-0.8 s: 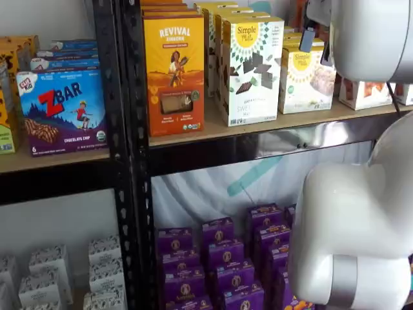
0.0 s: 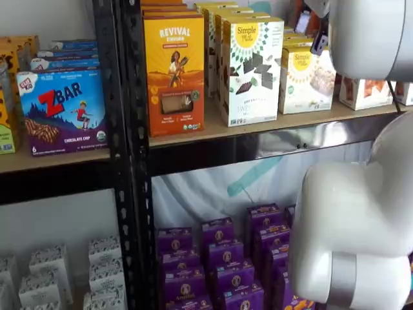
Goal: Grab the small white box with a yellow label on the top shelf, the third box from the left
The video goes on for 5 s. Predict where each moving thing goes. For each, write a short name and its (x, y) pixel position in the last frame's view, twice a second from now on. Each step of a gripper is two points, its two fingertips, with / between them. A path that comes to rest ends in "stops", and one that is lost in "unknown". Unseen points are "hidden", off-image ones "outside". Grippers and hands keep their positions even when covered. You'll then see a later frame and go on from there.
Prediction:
robot gripper: (299, 33)/(316, 54) (298, 36)/(314, 56) (298, 41)/(314, 60) (301, 47)/(318, 66) (303, 52)/(321, 72) (303, 55)/(320, 76) (303, 58)/(318, 77) (304, 60)/(316, 76) (305, 63)/(314, 76) stops

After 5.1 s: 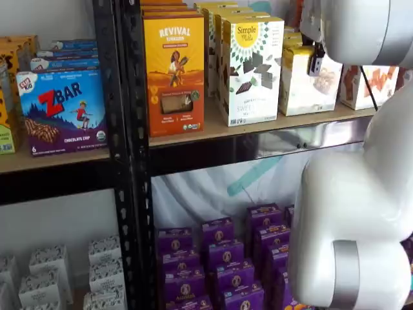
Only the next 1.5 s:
small white box with yellow label: (311, 80) (318, 81) (326, 86) (335, 90)
robot gripper: (306, 64)/(314, 76) (314, 63)/(322, 75) (323, 67)/(332, 79) (332, 70)/(341, 83)

